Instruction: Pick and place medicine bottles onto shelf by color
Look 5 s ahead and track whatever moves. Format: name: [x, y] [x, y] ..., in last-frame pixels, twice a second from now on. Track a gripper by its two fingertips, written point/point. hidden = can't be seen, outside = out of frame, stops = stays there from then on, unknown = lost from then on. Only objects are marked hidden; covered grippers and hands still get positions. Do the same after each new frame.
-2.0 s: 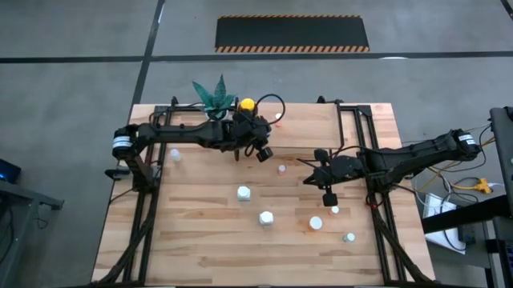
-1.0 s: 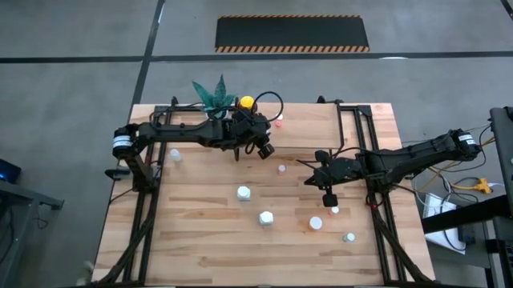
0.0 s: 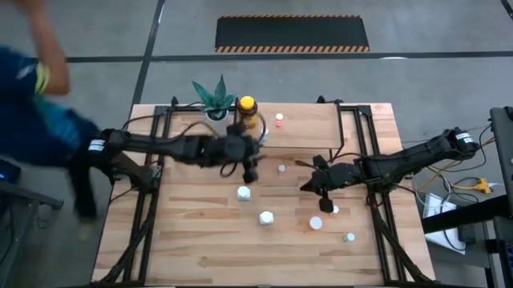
white bottle with blue label: [244, 194] [244, 194] [244, 194] [244, 194] [244, 194] [243, 194] [243, 195] [250, 196] [273, 184] [289, 166] [302, 141]
robot's left gripper: [264, 146]/[266, 154] [263, 181]/[263, 190] [246, 174]/[246, 183] [234, 170]/[234, 179] [231, 169]/[231, 178] [230, 170]/[231, 179] [230, 170]/[231, 179] [230, 170]/[231, 179] [231, 171]/[231, 180] [236, 187]/[235, 195] [243, 194]/[241, 202]
robot's right gripper: [300, 189]/[300, 189] [288, 192]/[288, 192] [273, 196]/[272, 193] [250, 195]/[251, 181] [243, 198]/[244, 183] [240, 200]/[241, 186] [240, 198]/[240, 189] [247, 201]/[246, 192] [272, 189]/[270, 179] [291, 171]/[288, 161] [302, 144]/[301, 134]

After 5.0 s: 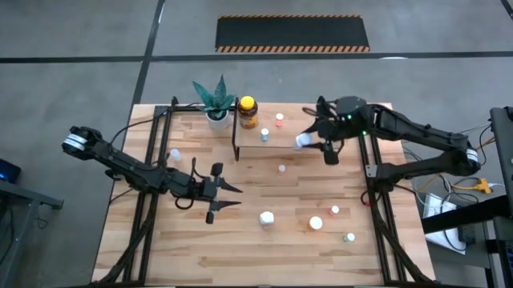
white bottle with blue label: [302, 141] [297, 119] [295, 107] [294, 103] stops
robot's left gripper: [243, 194]/[241, 202] [243, 192]/[241, 201] [243, 192]/[242, 201] [243, 192]/[242, 201] [243, 192]/[242, 201] [243, 192]/[242, 201] [243, 188]/[242, 197] [236, 186]/[238, 192] [196, 160]/[200, 165] [182, 130]/[188, 135] [171, 131]/[178, 134]
robot's right gripper: [302, 144]/[301, 134] [297, 120]/[297, 111] [292, 103]/[291, 96] [291, 100]/[291, 93] [292, 103]/[292, 96] [292, 104]/[292, 95] [295, 100]/[296, 91] [302, 143]/[299, 134] [307, 169]/[304, 161] [308, 179]/[304, 172] [307, 180]/[303, 174]

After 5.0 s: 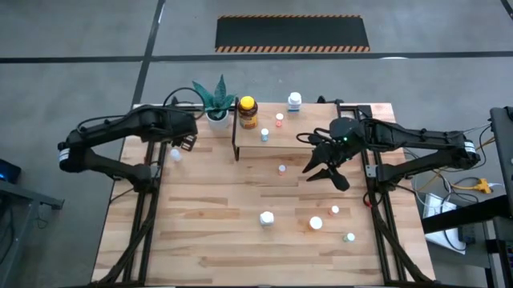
small translucent white bottle: [176, 155] [176, 155] [176, 155] [176, 155] hidden hidden hidden hidden hidden [236, 182] [259, 167]
robot's left gripper: [171, 131]/[178, 134] [164, 140]/[171, 143] [167, 146]/[174, 148] [167, 149]/[178, 151] [170, 150]/[180, 151] [169, 153]/[178, 154] [172, 153]/[178, 154] [182, 148]/[188, 149] [204, 165]/[209, 169] [232, 181]/[236, 187] [257, 162]/[260, 168]

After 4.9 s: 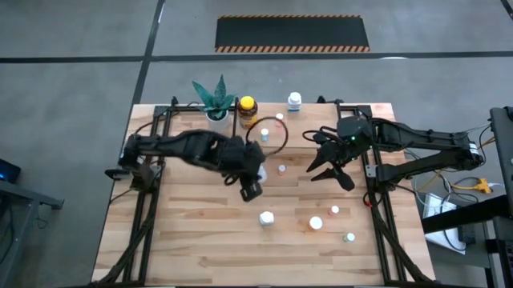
small translucent white bottle: [261, 174] [251, 135] hidden hidden hidden hidden [248, 136] stops
robot's left gripper: [257, 168]/[259, 175] [247, 135]/[250, 140] [246, 129]/[249, 135] [246, 132]/[250, 137] [246, 132]/[250, 137] [244, 131]/[249, 137] [243, 134]/[248, 142] [249, 181]/[251, 193] [263, 219]/[261, 230] [257, 211]/[255, 221] [247, 201]/[245, 211]
robot's right gripper: [311, 180]/[307, 173] [311, 180]/[307, 173] [311, 180]/[307, 173] [311, 180]/[307, 173] [311, 180]/[307, 173] [311, 180]/[307, 173] [311, 182]/[307, 175] [305, 190]/[301, 182] [296, 207]/[293, 199] [288, 220]/[285, 212] [279, 222]/[276, 209]

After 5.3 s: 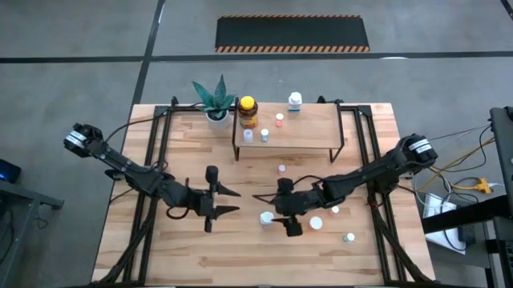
white bottle with blue label: [266, 219] [266, 219] [266, 219] [266, 219] [270, 217] [281, 202] [294, 166] [296, 140] [296, 132] stops
robot's right gripper: [271, 220]/[269, 205] [267, 222]/[265, 209] [267, 222]/[265, 209] [267, 222]/[265, 210] [268, 221]/[266, 212] [282, 211]/[279, 200] [296, 165]/[295, 156] [299, 134]/[298, 126] stops

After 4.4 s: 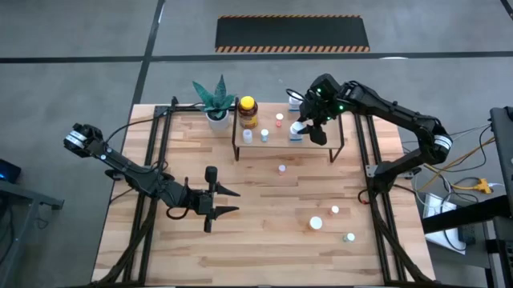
robot's right gripper: [297, 132]/[297, 124] [298, 133]/[297, 123] [298, 128]/[298, 115] [312, 149]/[310, 138] [316, 197]/[315, 183] [315, 224]/[313, 210] [315, 232]/[314, 218] [316, 232]/[316, 216] [314, 231]/[314, 219] [314, 230]/[314, 220] [312, 233]/[312, 222]

